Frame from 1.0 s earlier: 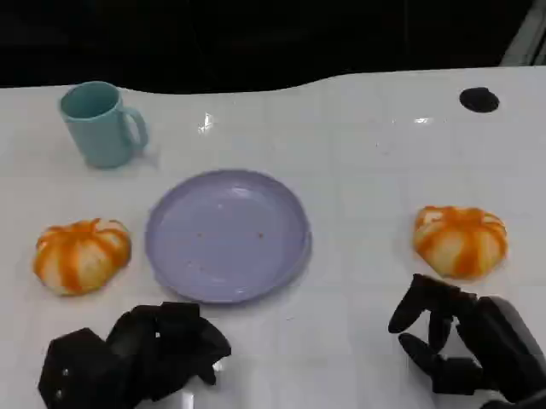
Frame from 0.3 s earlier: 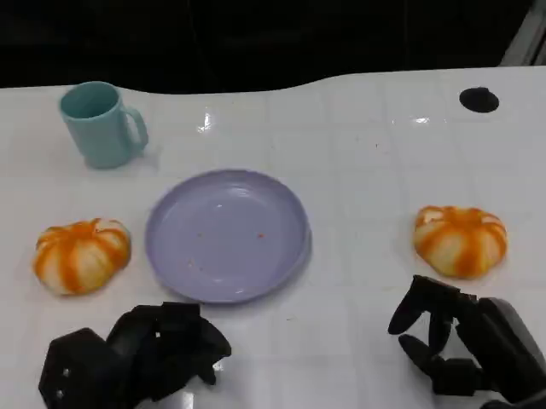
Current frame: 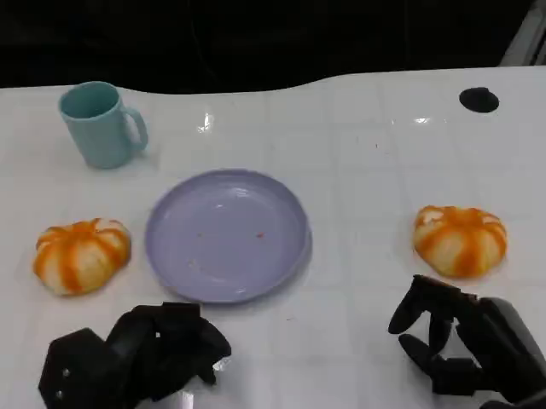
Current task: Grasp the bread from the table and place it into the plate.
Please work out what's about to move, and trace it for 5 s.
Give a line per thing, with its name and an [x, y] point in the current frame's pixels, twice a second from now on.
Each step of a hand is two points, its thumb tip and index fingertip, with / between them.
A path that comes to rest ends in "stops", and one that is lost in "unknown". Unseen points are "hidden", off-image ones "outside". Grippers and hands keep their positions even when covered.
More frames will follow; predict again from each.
orange-striped bread roll: [461, 241] [461, 241] [461, 241] [461, 241] [461, 241] [461, 241] [458, 242] [454, 232] [389, 216] [314, 215] [270, 211]
right robot hand: [401, 337]/[392, 331] [405, 321]/[385, 301] [432, 286]/[419, 210] [443, 284]/[426, 214] [454, 281]/[434, 219] [463, 279]/[443, 223] [453, 272]/[434, 228] [445, 263]/[433, 222] [386, 257]/[372, 209] [317, 255]/[298, 205] [275, 250]/[253, 201]

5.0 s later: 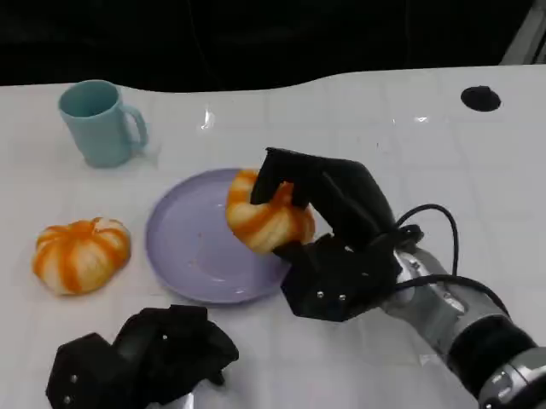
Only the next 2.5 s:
orange-striped bread roll: [270, 211] [221, 258] stops
right robot hand: [275, 250]/[253, 201] [250, 251]/[221, 181] [271, 267]/[241, 180] [341, 289]/[315, 218] [385, 308]/[363, 265] [410, 327]/[394, 317]

